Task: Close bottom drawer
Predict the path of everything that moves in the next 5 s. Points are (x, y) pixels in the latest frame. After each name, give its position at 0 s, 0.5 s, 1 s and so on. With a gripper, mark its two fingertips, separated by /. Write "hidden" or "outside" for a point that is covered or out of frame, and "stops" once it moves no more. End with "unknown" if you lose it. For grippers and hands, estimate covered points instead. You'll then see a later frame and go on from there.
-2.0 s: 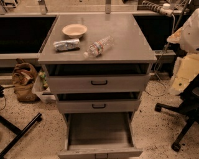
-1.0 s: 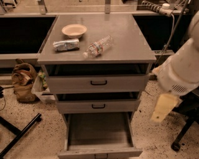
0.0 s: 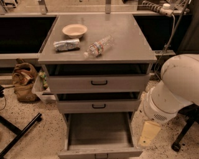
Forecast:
white gripper with yellow fingers: (142, 147)/(145, 96) (129, 156)/(131, 112) (118, 158)/(122, 134) (108, 158)/(111, 144) (103, 158)/(107, 144) (101, 158)/(105, 147) (96, 158)/(99, 155) outside outside outside outside

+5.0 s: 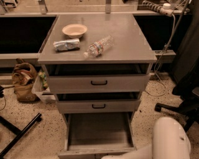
grey drawer with black handle: (100, 134) (100, 134) (100, 134) (100, 134) (100, 134) (100, 133) (100, 130) (100, 126) (100, 126) (99, 119) (99, 111)
white gripper with yellow fingers: outside outside outside outside outside (76, 158)/(81, 156) (76, 158)/(81, 152) (75, 158)/(79, 148) (76, 158)/(79, 147) (78, 157)/(82, 141) (80, 155)/(85, 134)

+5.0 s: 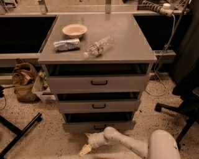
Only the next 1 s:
white gripper with yellow fingers: (80, 155)/(85, 134) (79, 147)/(85, 128) (77, 139)/(85, 121)

